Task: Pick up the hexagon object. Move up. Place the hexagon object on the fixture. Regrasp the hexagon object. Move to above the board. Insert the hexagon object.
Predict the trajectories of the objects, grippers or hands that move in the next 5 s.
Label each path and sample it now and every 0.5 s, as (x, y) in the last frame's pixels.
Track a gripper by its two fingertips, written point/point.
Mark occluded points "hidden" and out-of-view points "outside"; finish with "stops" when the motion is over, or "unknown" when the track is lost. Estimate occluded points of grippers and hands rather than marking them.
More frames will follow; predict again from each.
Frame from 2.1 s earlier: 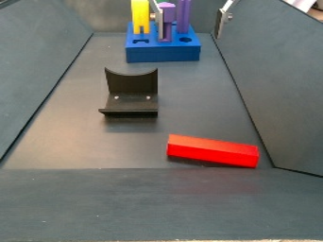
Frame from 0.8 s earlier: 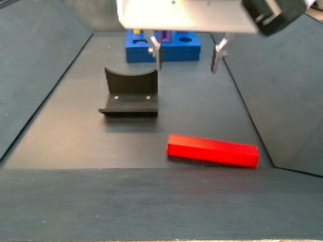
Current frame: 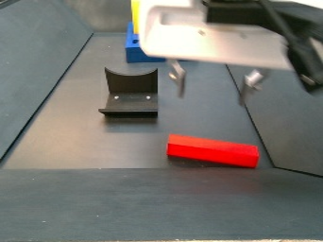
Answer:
red hexagonal peg: (212, 151) (212, 151) (212, 151) (212, 151) (212, 151) (212, 151) (212, 151) (212, 151) (213, 145) (214, 145) (216, 141)
gripper: (185, 96)/(238, 103) (192, 101)/(242, 118) (186, 108)/(228, 132) (180, 121)/(207, 152) (184, 124)/(199, 158) (184, 127)/(187, 161) (181, 129)/(177, 162) (187, 133)/(185, 166) (187, 139)/(186, 154) stops

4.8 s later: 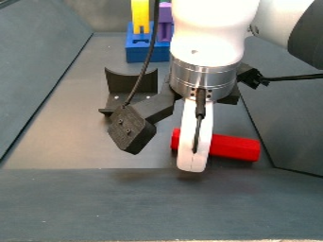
red hexagonal peg: (216, 145) (217, 135) (222, 121) (227, 102) (236, 79) (236, 57) (205, 33) (173, 10) (155, 9) (135, 17) (128, 20)
gripper: (190, 140)/(189, 155) (191, 131)/(190, 145) (192, 117)/(191, 132) (194, 101)/(194, 116) (198, 80)/(198, 95) (195, 55)/(197, 68) (165, 27)/(171, 36) (147, 12)/(158, 20) (136, 14)/(151, 21) (119, 30)/(139, 36) (116, 31)/(137, 32)

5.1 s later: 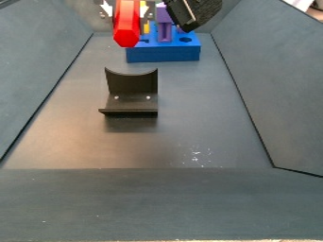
red hexagonal peg: (127, 20) (129, 28) (130, 52) (134, 70) (137, 75) stops
gripper: (117, 31)/(138, 31) (119, 35)/(140, 35) (122, 64)/(140, 63) (121, 88)/(138, 87) (110, 92)/(147, 92) (106, 75)/(145, 74) (101, 52)/(144, 51) (99, 16)/(142, 13) outside outside outside

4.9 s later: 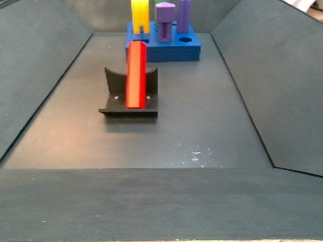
gripper: outside outside outside outside outside outside outside outside outside (109, 10)/(151, 6) (112, 35)/(150, 31)

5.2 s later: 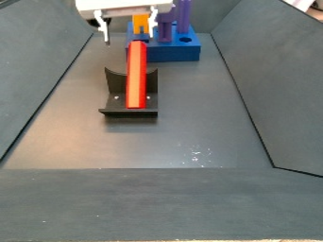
red hexagonal peg: (136, 75) (133, 75) (130, 65) (126, 50) (123, 27) (124, 7) (136, 1) hidden hidden hidden (185, 1)
gripper: (112, 42)/(150, 39) (114, 59)/(150, 56) (121, 51)/(138, 49) (116, 31)/(135, 30) (112, 6)/(133, 5) outside outside outside outside outside outside

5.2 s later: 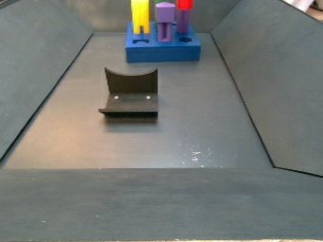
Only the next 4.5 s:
red hexagonal peg: (185, 1) (187, 5) (189, 11) (189, 14) (189, 16) (188, 16) (187, 16) (187, 16) (188, 18) (190, 23)
gripper: outside outside outside outside outside outside outside outside outside (184, 2)/(196, 3)

